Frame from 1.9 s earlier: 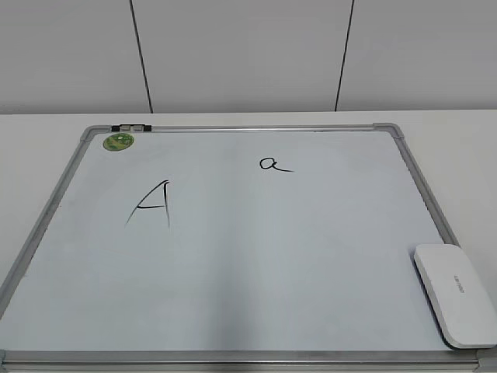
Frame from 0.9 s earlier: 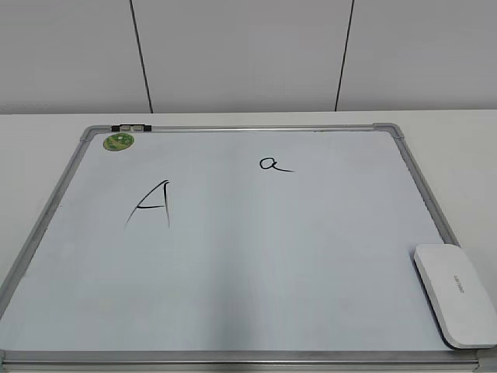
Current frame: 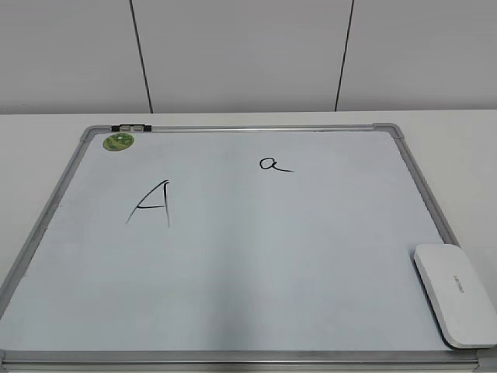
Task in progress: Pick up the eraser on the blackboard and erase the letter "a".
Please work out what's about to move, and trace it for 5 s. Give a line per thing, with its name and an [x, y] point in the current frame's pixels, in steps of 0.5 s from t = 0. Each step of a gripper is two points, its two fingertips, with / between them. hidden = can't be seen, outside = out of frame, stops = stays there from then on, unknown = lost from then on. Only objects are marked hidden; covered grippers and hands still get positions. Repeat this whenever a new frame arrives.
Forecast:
left gripper: outside outside outside outside [23, 182]/[0, 183] [45, 185]/[6, 186] [47, 194]/[8, 197] [48, 200]/[18, 204] [50, 204]/[29, 208] [48, 208]/[32, 212] [50, 212]/[35, 216]

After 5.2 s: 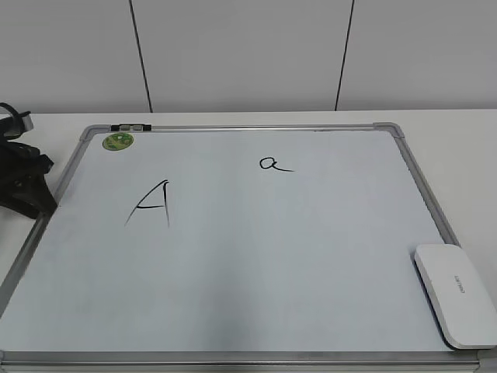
white board eraser: [457, 295] [457, 295] [457, 295] [457, 295] [457, 295] [457, 295] [457, 295] [457, 295] [457, 295] [457, 295] [444, 273]
right gripper: outside outside outside outside outside [471, 286]/[495, 282] [440, 289]/[495, 285] [428, 295]/[492, 291] [429, 304]/[493, 298] [430, 306]/[494, 299] [418, 284]/[480, 276]

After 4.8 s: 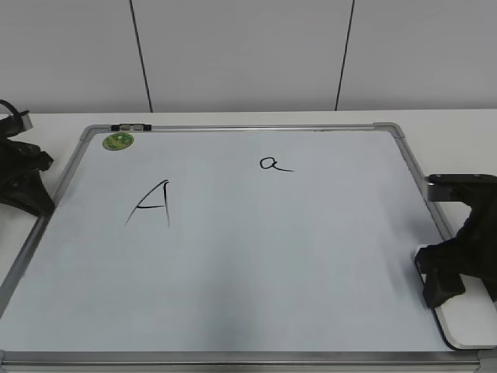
white board eraser: [457, 295] [426, 241] [396, 187] [357, 154] [324, 154] [312, 163] [300, 169] [287, 171] [274, 173] [287, 164] [311, 149]
right gripper: [430, 306]/[494, 299] [400, 250]/[460, 241] [371, 194]/[426, 183] [334, 159]/[382, 147] [304, 159]/[347, 148] [293, 168]/[334, 157] [281, 175]/[321, 161] [268, 177]/[308, 162] [256, 180]/[295, 162] [268, 170]/[307, 153] [291, 154]/[332, 139]

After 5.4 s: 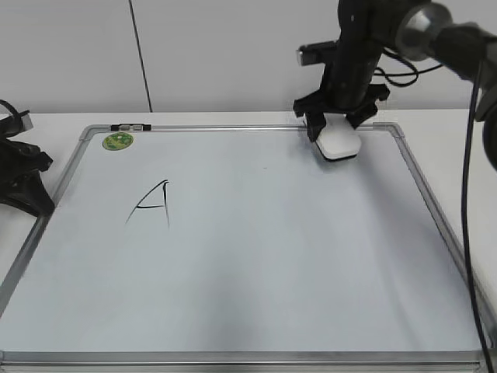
white board eraser: [332, 135] [363, 104] [420, 153] [444, 195] [429, 203] [418, 208] stops
left gripper: [50, 214]/[39, 216] [50, 214]/[39, 216] [50, 214]/[39, 216] [50, 214]/[39, 216] [50, 214]/[39, 216] [50, 214]/[39, 216] [51, 207]/[33, 213] [48, 172]/[18, 180] outside outside outside
right gripper: [312, 140]/[354, 127] [339, 111]/[388, 95] [393, 161]/[448, 147] [417, 200]/[475, 194] [404, 208]/[459, 203] [395, 211]/[447, 207] [398, 188]/[447, 185] [406, 166]/[455, 162] outside outside outside

